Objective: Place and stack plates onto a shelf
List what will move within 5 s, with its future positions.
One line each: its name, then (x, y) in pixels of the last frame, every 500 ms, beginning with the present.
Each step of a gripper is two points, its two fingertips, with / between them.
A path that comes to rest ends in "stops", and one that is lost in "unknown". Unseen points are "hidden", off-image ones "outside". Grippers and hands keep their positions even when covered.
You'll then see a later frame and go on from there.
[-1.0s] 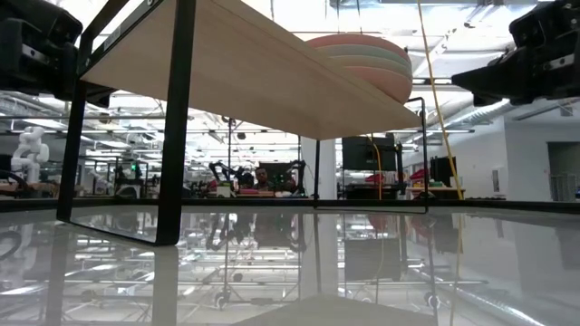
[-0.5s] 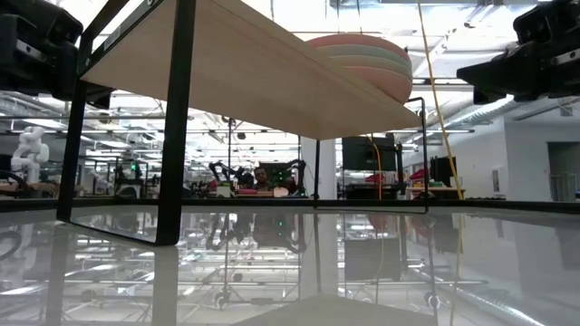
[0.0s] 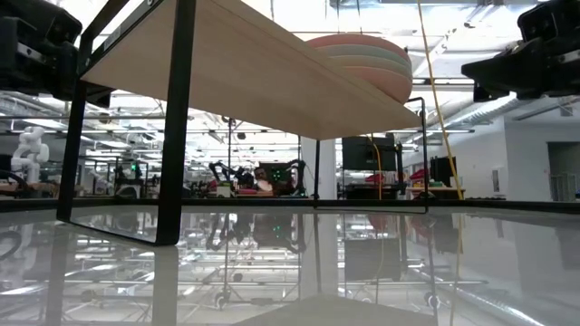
robot's left gripper: (150, 74)/(150, 74) (150, 73)/(150, 73) (145, 71)/(144, 71) (140, 66)/(140, 66) (144, 64)/(144, 64) (145, 62)/(144, 62) (145, 58)/(145, 58) stops

